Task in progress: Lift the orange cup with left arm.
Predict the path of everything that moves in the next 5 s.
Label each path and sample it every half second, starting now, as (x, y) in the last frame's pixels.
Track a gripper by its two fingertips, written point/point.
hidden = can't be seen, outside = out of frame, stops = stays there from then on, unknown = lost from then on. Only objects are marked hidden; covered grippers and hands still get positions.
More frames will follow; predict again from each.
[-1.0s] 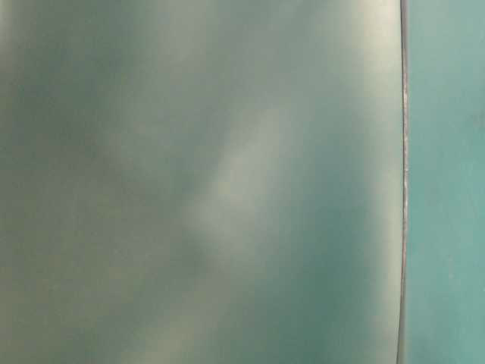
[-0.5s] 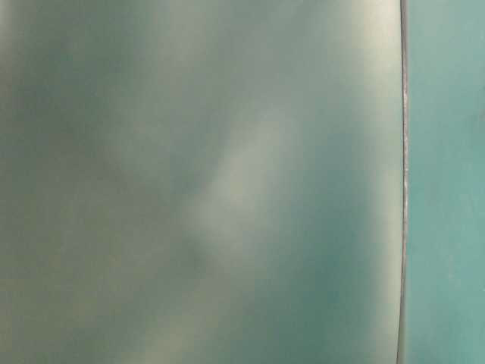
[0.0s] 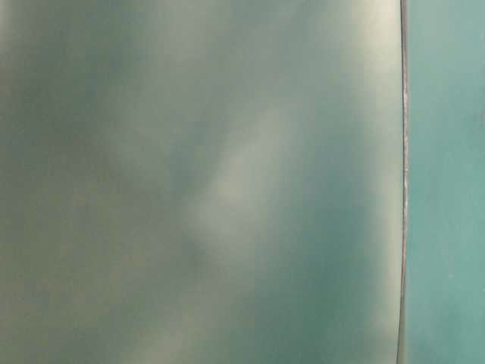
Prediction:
orange cup: hidden hidden hidden hidden hidden hidden hidden hidden (334, 308) (290, 306) (286, 306)
black robot gripper: outside outside outside outside outside outside outside outside (373, 310)/(353, 298) (326, 309)/(309, 297) (323, 309)/(305, 297)

